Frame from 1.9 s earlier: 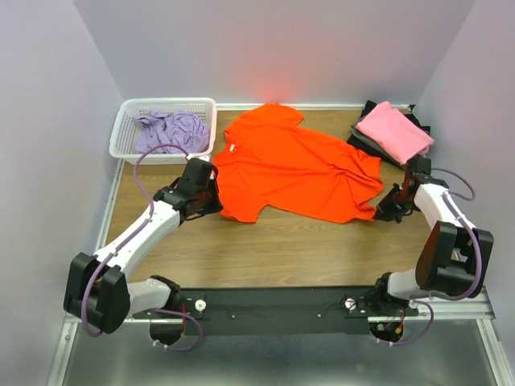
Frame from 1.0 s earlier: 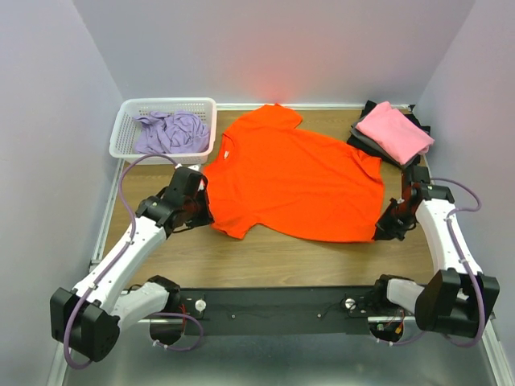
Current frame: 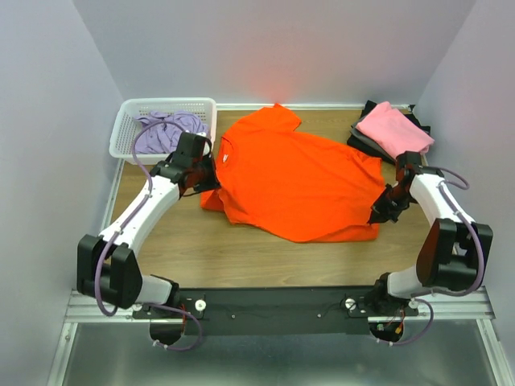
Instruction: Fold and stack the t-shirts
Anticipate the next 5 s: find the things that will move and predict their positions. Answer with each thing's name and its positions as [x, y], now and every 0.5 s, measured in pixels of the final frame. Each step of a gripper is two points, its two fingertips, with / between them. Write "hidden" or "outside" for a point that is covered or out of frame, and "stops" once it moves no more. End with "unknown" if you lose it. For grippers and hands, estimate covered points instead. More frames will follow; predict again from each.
orange t-shirt: [293, 178] [293, 173] [293, 170] [293, 169] [293, 168] [293, 167] [293, 167] [293, 166] [293, 167] [294, 167] [296, 173]
robot's left gripper: [220, 186]/[220, 186] [228, 158]/[228, 158] [231, 151]/[231, 151] [235, 143]/[235, 143] [236, 142]/[236, 142] [233, 138]/[233, 138] [234, 138]/[234, 138] [228, 130]/[245, 127] [234, 149]/[250, 146] [247, 167]/[263, 166] [247, 178]/[263, 179]
robot's right gripper: [369, 222]/[369, 222] [369, 216]/[369, 216] [377, 212]/[377, 212] [381, 210]/[381, 210] [381, 206]/[381, 206] [381, 207]/[381, 207] [382, 206]/[382, 206] [378, 190]/[390, 202] [372, 209]/[385, 222] [373, 224]/[375, 226] [378, 232]/[378, 232]

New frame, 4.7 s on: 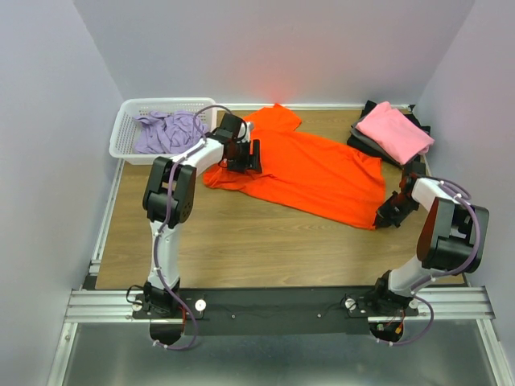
orange t-shirt: [295, 167] [297, 177] [300, 186] stops
robot's left gripper: [245, 172]/[261, 171] [247, 185]/[263, 186] [237, 192]/[256, 192] [204, 208]/[220, 206] [204, 212]/[215, 210] [212, 211]/[216, 210] [216, 212]/[216, 212] [209, 203]/[209, 203] [202, 208]/[209, 207] [199, 178]/[213, 177] [228, 210]/[240, 210]
robot's right gripper: [375, 227]/[375, 227] [381, 236]/[381, 236] [385, 242]/[385, 242] [388, 237]/[388, 237] [388, 238]/[388, 238] [389, 238]/[389, 238] [391, 239]/[391, 239] [392, 240]/[392, 240] [394, 240]/[394, 240] [385, 203]/[406, 218] [273, 172]/[286, 174]

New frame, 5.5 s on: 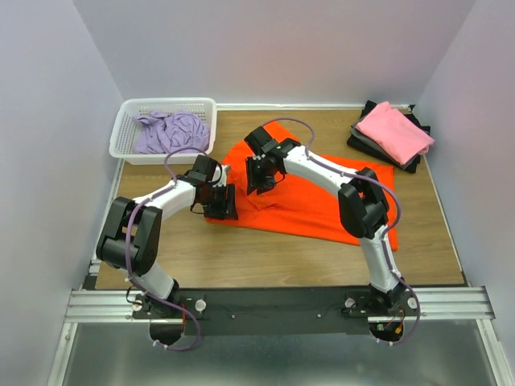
robot's left gripper: [225, 218]/[238, 218] [224, 217]/[236, 217] [222, 216]/[235, 217] [221, 220]/[234, 220] [221, 221]/[233, 221] [221, 221]/[233, 221] [220, 221]/[233, 222] [220, 221]/[233, 222] [220, 222]/[233, 222] [219, 223]/[232, 224] [222, 185]/[236, 186]
robot's right gripper: [248, 194]/[256, 194] [253, 205]/[260, 205] [258, 207]/[258, 207] [268, 198]/[268, 198] [277, 192]/[277, 192] [280, 181]/[290, 183] [248, 179]/[260, 179] [243, 192]/[254, 193] [249, 183]/[259, 183] [261, 156]/[272, 158] [309, 169]/[329, 176]

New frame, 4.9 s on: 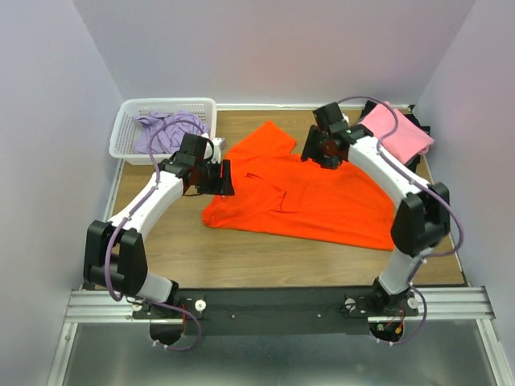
orange t-shirt: [299, 192] [299, 194] [298, 198] [296, 201] [295, 209] [295, 217] [295, 217] [294, 218] [291, 223] [288, 227] [286, 228]
robot's left gripper: [220, 193]/[234, 194] [246, 181]/[259, 182] [252, 191]/[264, 193] [249, 199]/[261, 200] [242, 214]/[254, 213] [243, 190]/[256, 190] [251, 193]/[264, 193] [248, 204]/[261, 204] [241, 218]/[254, 217] [246, 196]/[261, 196] [260, 157]/[275, 158]
robot's right gripper: [302, 161]/[319, 166] [318, 209]/[339, 217] [320, 212]/[339, 222] [318, 219]/[336, 231] [318, 237]/[335, 251] [318, 219]/[337, 232] [317, 210]/[338, 220] [319, 222]/[340, 232] [317, 225]/[337, 237] [320, 218]/[339, 230] [353, 196]/[370, 210]

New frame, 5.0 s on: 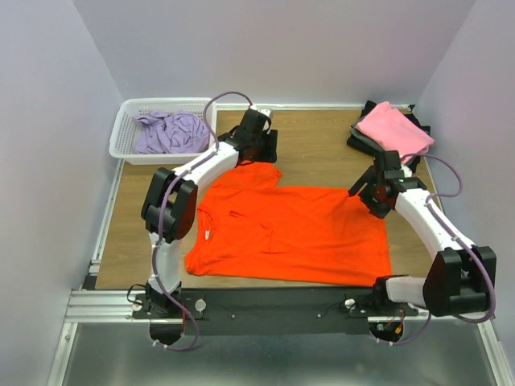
orange t-shirt: [286, 228] [286, 228] [286, 228] [286, 228] [286, 228] [286, 228] [286, 228] [286, 228] [289, 204] stops
robot's left gripper: [260, 157]/[275, 158] [253, 148]/[268, 148] [249, 153]/[264, 153] [251, 151]/[265, 151] [250, 152]/[264, 152] [247, 151]/[259, 151] [249, 152]/[253, 151] [252, 151]/[252, 151] [253, 122]/[253, 122] [250, 122]/[250, 122] [241, 130]/[241, 130]
robot's right gripper: [353, 196]/[370, 210] [383, 197]/[395, 209] [380, 194]/[389, 203] [380, 192]/[386, 197] [382, 195]/[382, 195] [381, 196]/[381, 196] [381, 196]/[381, 196] [380, 195]/[380, 195] [383, 177]/[383, 177] [382, 170]/[382, 170] [382, 179]/[382, 179]

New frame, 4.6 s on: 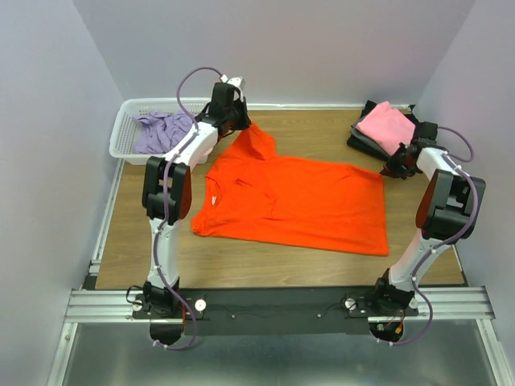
orange t-shirt: [290, 197] [290, 203] [290, 208] [289, 211] stops
robot's left gripper: [249, 122]/[249, 122] [239, 139]/[239, 139] [231, 162]/[231, 162] [223, 173]/[223, 173] [221, 189]/[221, 189] [219, 190]/[219, 190] [208, 202]/[226, 199] [211, 179]/[229, 176] [213, 178]/[230, 176] [214, 176]/[228, 174] [212, 170]/[222, 167]
robot's right gripper: [381, 173]/[381, 173] [382, 181]/[382, 181] [382, 192]/[382, 192] [382, 198]/[382, 198] [385, 206]/[385, 206] [387, 210]/[387, 210] [382, 214]/[394, 223] [382, 201]/[394, 211] [375, 197]/[385, 205] [375, 194]/[383, 201] [375, 191]/[380, 196]

